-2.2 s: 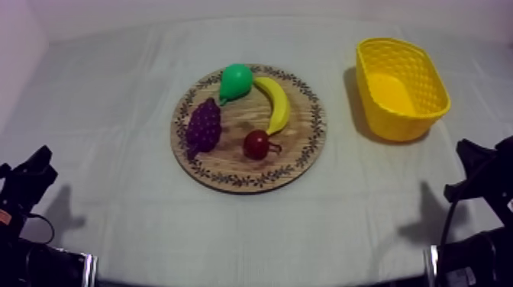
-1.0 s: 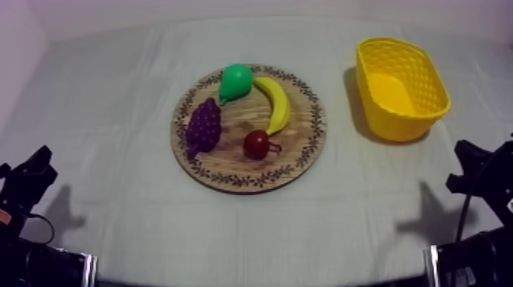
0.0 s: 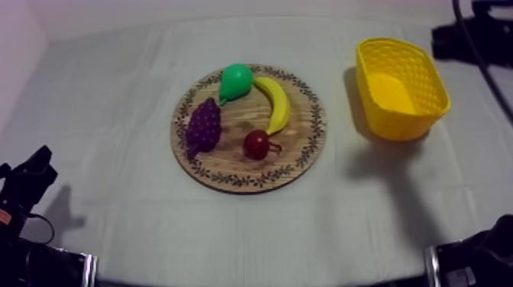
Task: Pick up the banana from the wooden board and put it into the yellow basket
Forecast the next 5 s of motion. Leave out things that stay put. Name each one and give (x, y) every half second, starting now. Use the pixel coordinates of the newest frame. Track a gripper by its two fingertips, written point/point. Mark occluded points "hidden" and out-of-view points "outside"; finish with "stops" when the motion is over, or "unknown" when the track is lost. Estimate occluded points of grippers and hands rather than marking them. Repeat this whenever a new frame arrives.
yellow banana: (278, 103) (278, 103) (278, 103) (278, 103) (278, 103) (278, 103) (278, 103) (278, 103) (280, 104) (285, 92) (292, 72)
red cherry with stem: (257, 145) (257, 145) (257, 145) (257, 145) (257, 145) (257, 145) (257, 145) (257, 145) (257, 145) (255, 141) (252, 133)
robot's right gripper: (431, 34)/(432, 34) (306, 34)/(307, 34) (259, 57)/(260, 57) (268, 67)/(269, 67) (262, 76)/(291, 71) (260, 88)/(310, 79) (258, 102)/(306, 92) (256, 108)/(299, 96) (265, 107)/(294, 99) (271, 106)/(287, 101) (270, 90)/(287, 84)

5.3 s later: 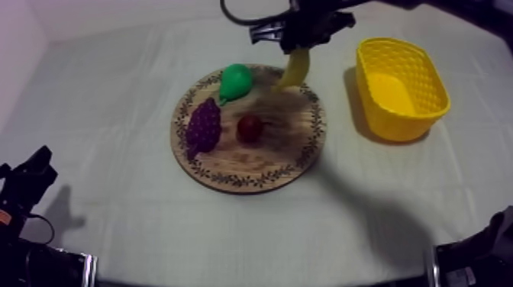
yellow banana: (297, 59) (373, 49) (449, 38) (414, 56) (401, 75) (392, 92) (394, 96) stops
red cherry with stem: (250, 129) (259, 131) (268, 134) (266, 137) (251, 133) (249, 132) (263, 136) (274, 140) (269, 142) (264, 144) (265, 140)
robot's right gripper: (282, 55)/(301, 49) (369, 7)/(390, 6) (439, 26)/(457, 30) (403, 47)/(421, 49) (389, 73)/(405, 74) (382, 71)/(425, 76) (386, 61)/(431, 69) (384, 37)/(433, 44) (416, 44)/(437, 45) (466, 84)/(467, 84) (458, 140)/(458, 139)

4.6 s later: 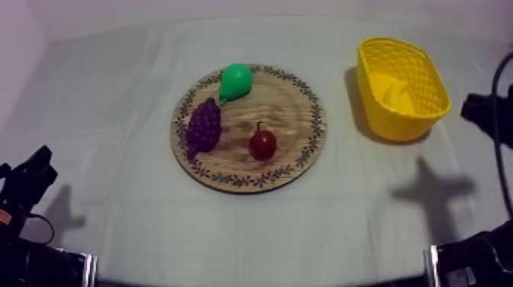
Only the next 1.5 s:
red cherry with stem: (263, 144) (266, 139) (271, 138) (266, 140)
robot's right gripper: (468, 97)/(469, 98) (456, 144)/(457, 144) stops

